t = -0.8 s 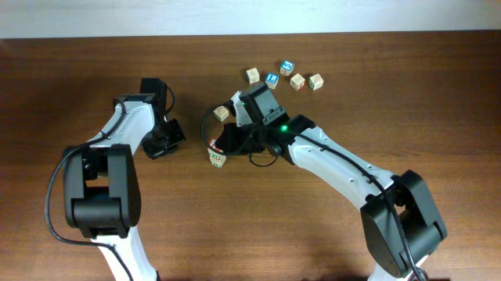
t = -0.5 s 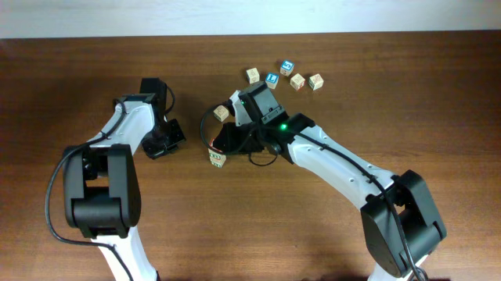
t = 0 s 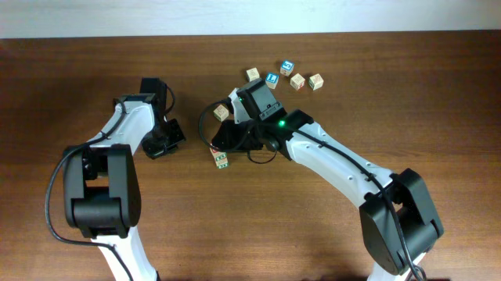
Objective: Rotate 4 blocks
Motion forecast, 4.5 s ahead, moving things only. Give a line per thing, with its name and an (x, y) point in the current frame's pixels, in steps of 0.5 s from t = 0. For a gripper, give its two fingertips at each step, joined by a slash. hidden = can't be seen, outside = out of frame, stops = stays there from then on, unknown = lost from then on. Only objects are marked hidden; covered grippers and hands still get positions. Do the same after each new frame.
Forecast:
robot's left gripper: (172, 152)/(172, 152) (169, 142)/(169, 142) (128, 92)/(169, 81) (128, 92)/(169, 81) (128, 92)/(169, 81) (128, 92)/(169, 81) (128, 92)/(168, 82) (116, 123)/(163, 125) (128, 174)/(171, 179) (128, 174)/(171, 179)
robot's right gripper: (214, 143)/(218, 143) (230, 112)/(239, 111) (336, 92)/(388, 88) (356, 66)/(415, 53) (370, 147)/(418, 143) (350, 174)/(391, 168) stops

